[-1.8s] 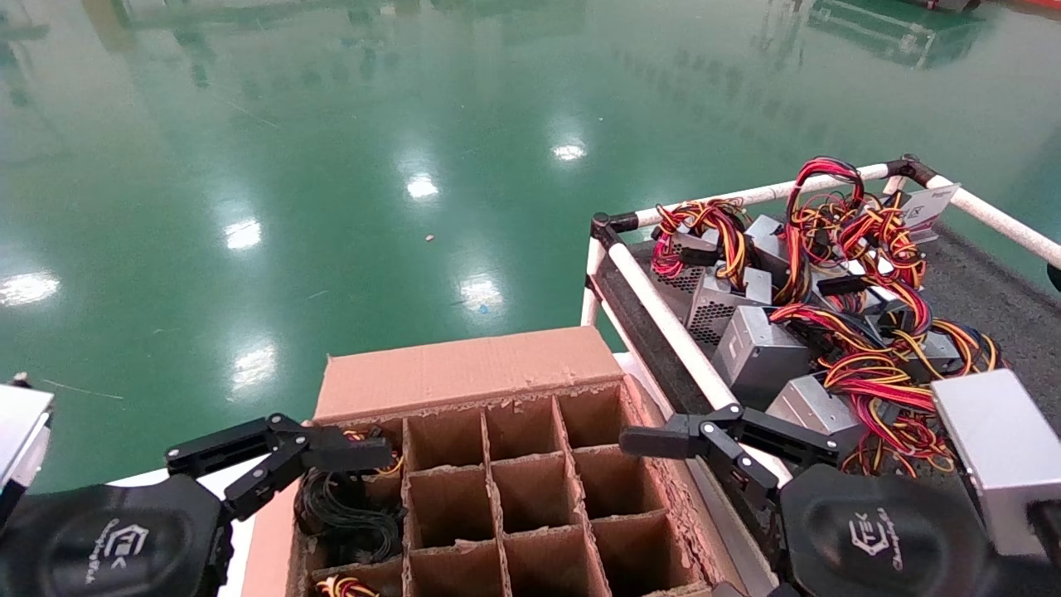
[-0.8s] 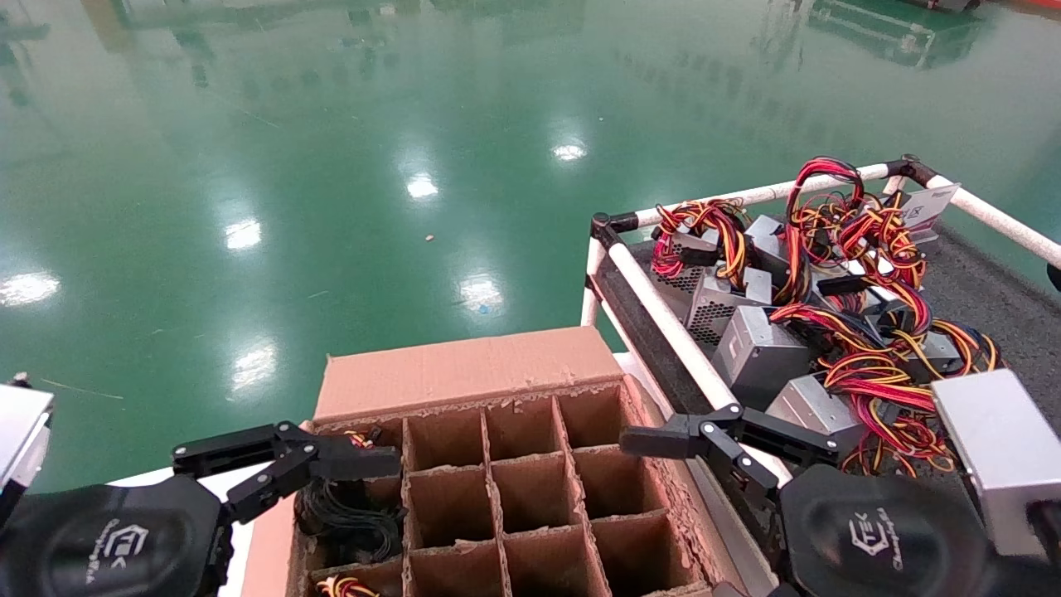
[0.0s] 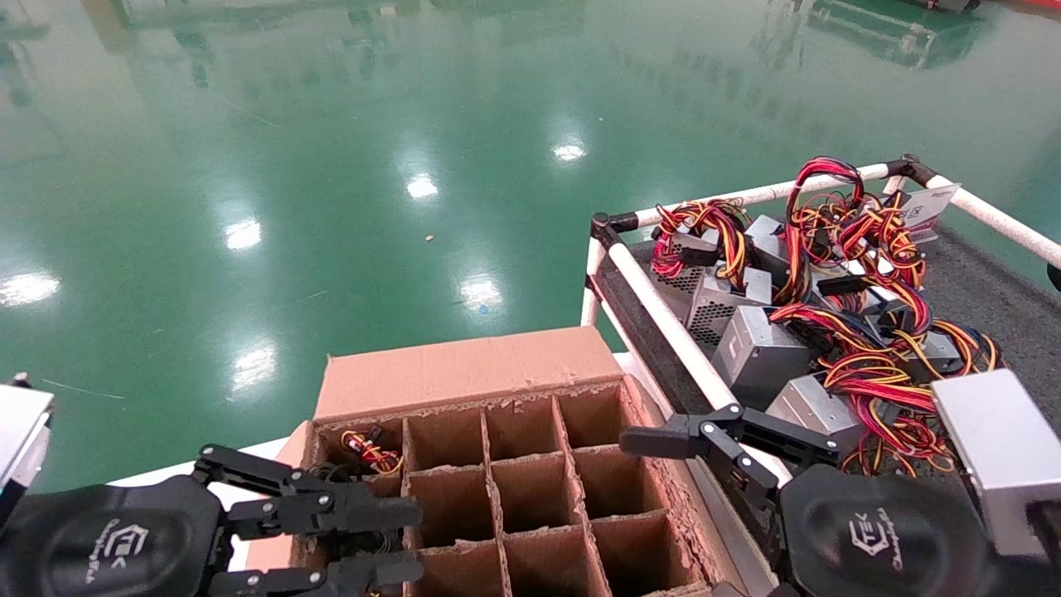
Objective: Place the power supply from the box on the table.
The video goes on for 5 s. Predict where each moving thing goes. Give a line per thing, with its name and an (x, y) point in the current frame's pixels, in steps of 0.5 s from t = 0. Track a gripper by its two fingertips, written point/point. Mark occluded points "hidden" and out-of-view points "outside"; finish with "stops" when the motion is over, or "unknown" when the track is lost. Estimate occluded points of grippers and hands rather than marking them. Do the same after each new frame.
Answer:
grey power supply with coloured cables: (353, 592) (353, 592) (353, 592) (353, 592) (353, 592) (353, 592) (353, 592) (353, 592) (353, 592) (352, 583) (351, 538)
left gripper: (421, 512)/(423, 567) (418, 531)/(419, 546) (419, 517)/(421, 559) (413, 483)/(413, 595) (396, 456)/(396, 595) stops
right gripper: (622, 439)/(630, 595) (622, 439)/(630, 595) (617, 486)/(627, 595) (534, 595)/(547, 595) (406, 595)/(406, 595) (358, 595)/(348, 595) (328, 595)/(313, 595) (320, 595)/(305, 595) (313, 595)/(305, 595) (317, 521)/(310, 537) (329, 428)/(324, 445)

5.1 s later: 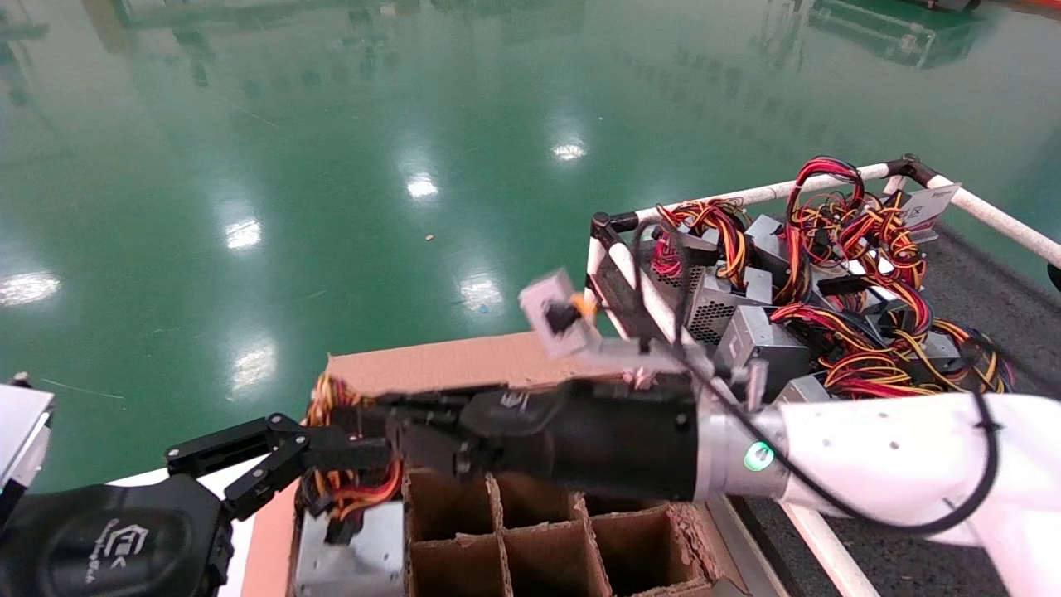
grey power supply with coloured cables: (351, 527) (383, 434) (610, 126) (746, 93) (905, 97) (1046, 150) (978, 172) (972, 203) (965, 234) (955, 253) (923, 232)
right gripper: (332, 410)/(327, 426) (391, 257)/(385, 270) (650, 0)/(643, 0) (855, 0)/(848, 0) (978, 0)/(971, 0) outside outside outside outside (1006, 156)/(999, 166) (950, 130)/(943, 140)

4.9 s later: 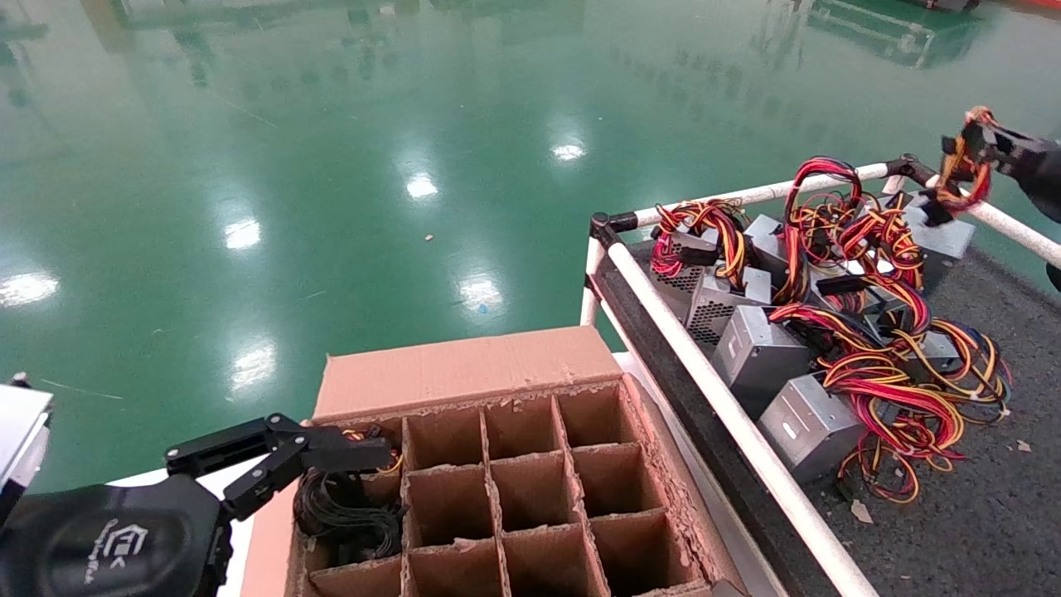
grey power supply with coloured cables: (937, 232) (870, 229) stops
right gripper: (971, 128)/(965, 138) (864, 138)/(857, 148) (907, 172)/(900, 182) (912, 184)/(905, 196) (917, 182)/(894, 191) (919, 166)/(880, 168) (922, 139)/(851, 134) (869, 136)/(796, 143) (785, 170)/(722, 202) (687, 322)/(665, 434) (627, 429)/(635, 595)

